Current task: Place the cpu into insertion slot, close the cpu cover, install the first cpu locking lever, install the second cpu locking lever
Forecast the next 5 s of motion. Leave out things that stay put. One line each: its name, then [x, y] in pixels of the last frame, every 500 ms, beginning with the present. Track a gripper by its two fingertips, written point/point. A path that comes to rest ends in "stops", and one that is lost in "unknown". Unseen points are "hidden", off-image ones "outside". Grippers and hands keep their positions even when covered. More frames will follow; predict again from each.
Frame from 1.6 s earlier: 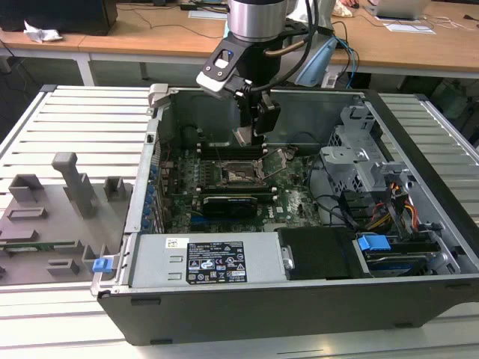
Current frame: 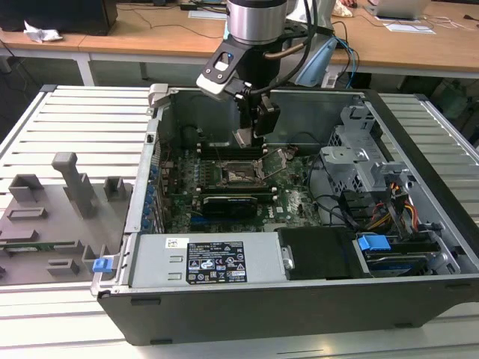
square silver CPU: [247, 137] [247, 137] [247, 138] [247, 139] [247, 141] [247, 142] [247, 144] [247, 147] [247, 149] stops
gripper: [256, 146]/[246, 131] [255, 146]/[246, 131] [255, 147]/[246, 132] [255, 147]/[246, 132] [255, 149]/[246, 134] [255, 150]/[246, 135] [254, 153]/[247, 137] [253, 156]/[248, 140] [253, 158]/[247, 142] stops

